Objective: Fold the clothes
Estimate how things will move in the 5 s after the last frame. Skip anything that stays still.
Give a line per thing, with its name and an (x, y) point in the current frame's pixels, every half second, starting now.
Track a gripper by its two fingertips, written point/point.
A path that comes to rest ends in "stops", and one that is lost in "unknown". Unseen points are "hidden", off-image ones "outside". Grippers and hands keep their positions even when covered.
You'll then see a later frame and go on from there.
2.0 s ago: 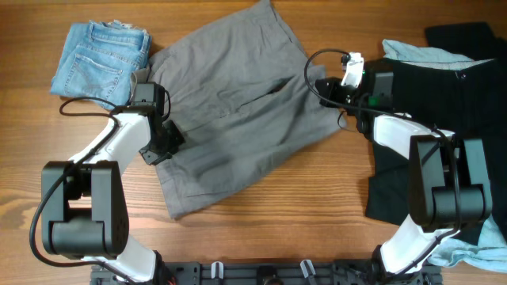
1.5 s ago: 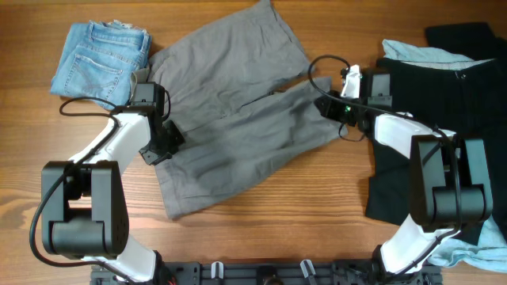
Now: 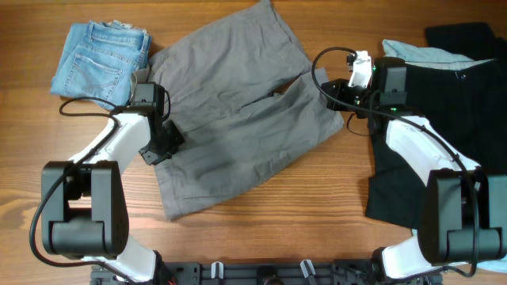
robot's left gripper: (170, 153)/(171, 152) (171, 159)/(171, 159) (157, 174)/(168, 167) (151, 165)/(162, 158) (150, 143)/(159, 138) (157, 140)/(157, 140) (148, 109)/(152, 107) (152, 174)/(164, 167) (163, 200)/(171, 193) (165, 209)/(176, 196) (167, 209)/(176, 197)
robot's right gripper: (323, 87)/(323, 87) (324, 94)/(334, 96) (339, 102)/(353, 108) (337, 104)/(351, 111) (337, 104)/(351, 111) (337, 105)/(351, 111) (337, 105)/(351, 111) (338, 118)/(355, 125) (337, 123)/(355, 130) (338, 124)/(356, 131) (339, 136)/(349, 139)

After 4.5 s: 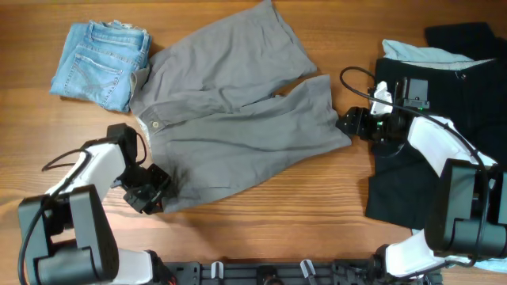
robot's left gripper: (165, 209)/(176, 196) (167, 209)/(176, 197) (167, 208)/(176, 196) (167, 208)/(176, 196) (167, 208)/(176, 196) (168, 207)/(176, 196) (165, 183)/(186, 161) (165, 177)/(184, 157) (163, 177)/(185, 155) (168, 195)/(184, 178) (160, 198)/(179, 179)
robot's right gripper: (338, 124)/(356, 131) (339, 136)/(349, 139) (323, 113)/(336, 114) (326, 113)/(342, 114) (324, 83)/(325, 83) (338, 103)/(347, 105) (323, 105)/(339, 106) (325, 82)/(326, 82) (346, 85)/(365, 89) (337, 123)/(348, 128) (328, 116)/(344, 126)

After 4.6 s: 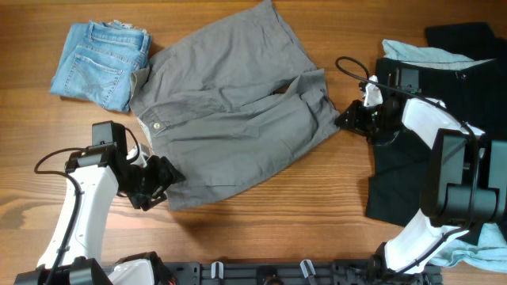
grey shorts: (233, 107) (233, 107) (233, 107) (233, 109) (236, 115) (237, 115) (231, 64) (241, 39) (289, 32) (265, 90) (262, 94)
robot's left gripper: (167, 195)/(184, 178) (159, 197)/(179, 179) (175, 226)/(190, 208) (177, 214)/(181, 205) (128, 132)/(128, 131) (80, 103)/(80, 103) outside outside (125, 31)/(126, 30) (149, 91)/(149, 91) (191, 191)/(191, 191)
robot's right gripper: (337, 122)/(341, 124) (326, 119)/(333, 123) (334, 122)/(334, 122) (334, 122)/(334, 122) (382, 82)/(383, 82) (398, 52)/(398, 52) (456, 57)/(457, 57) outside (396, 36)/(397, 37) (396, 44)/(396, 44) (373, 39)/(373, 39)

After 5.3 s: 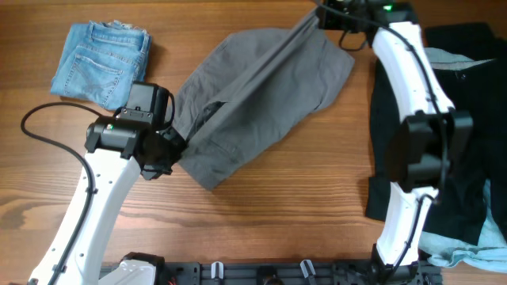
grey shorts: (260, 97) (255, 97) (255, 97) (254, 97) (250, 97) (241, 94) (238, 92) (233, 86) (240, 84) (228, 91) (230, 99)
robot's left gripper: (172, 157)/(173, 157) (156, 143)/(161, 139) (152, 156)/(181, 137) (151, 156)/(184, 136) (150, 160)/(181, 141) (166, 153)/(183, 143) (157, 128)/(157, 128) (129, 147)/(160, 126) (162, 151)/(189, 134) (151, 143)/(152, 143) (110, 144)/(133, 129)
robot's right gripper: (318, 11)/(319, 11) outside (278, 44)/(290, 51) (262, 5)/(282, 12) (259, 1)/(260, 1) (255, 0)/(256, 0) outside (251, 13)/(279, 20) (324, 53)/(352, 61) (318, 71)/(331, 74) (333, 81)/(349, 86)

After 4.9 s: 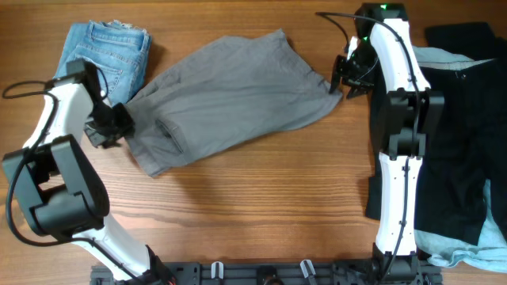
grey shorts: (230, 99) (230, 99) (230, 99) (230, 99) (227, 100) (230, 106) (240, 116) (250, 127) (253, 126) (253, 126) (257, 123)
robot's left gripper: (120, 143)/(133, 136) (135, 146)/(154, 130) (85, 148)/(126, 124) (95, 160)/(133, 134) (146, 172)/(156, 163) (148, 166)/(149, 166) (122, 176)/(144, 163) (102, 137)/(131, 120) (109, 122)/(133, 108) (136, 110)/(148, 104) (126, 119)/(126, 119)
robot's right gripper: (331, 90)/(347, 95) (307, 52)/(318, 53) (369, 54)/(398, 48) (304, 77)/(328, 90) (313, 66)/(341, 71) (308, 105)/(309, 105) (323, 95)/(353, 102) (311, 72)/(322, 74) (320, 65)/(320, 65) (320, 65)/(320, 65) (329, 44)/(332, 44)

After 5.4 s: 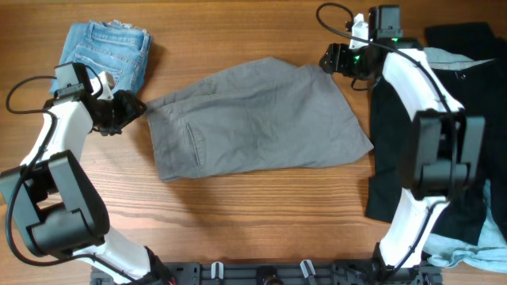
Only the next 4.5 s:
grey shorts: (260, 121) (260, 121) (260, 121) (256, 120) (255, 120) (255, 120) (260, 119) (264, 119) (265, 113) (265, 105)
robot's left gripper: (131, 118)/(146, 107) (144, 125)/(163, 112) (154, 110)/(154, 110) (139, 114)/(152, 97) (148, 113)/(148, 113) (129, 108)/(133, 103) (131, 121)/(144, 108) (142, 114)/(155, 102) (164, 105)/(164, 105) (146, 100)/(151, 94)
robot's right gripper: (320, 64)/(341, 68) (323, 72)/(323, 72) (330, 64)/(337, 65) (324, 58)/(346, 62) (324, 58)/(346, 63) (304, 71)/(327, 71) (322, 69)/(324, 69) (322, 66)/(323, 66) (322, 65)/(323, 66) (317, 29)/(339, 30)

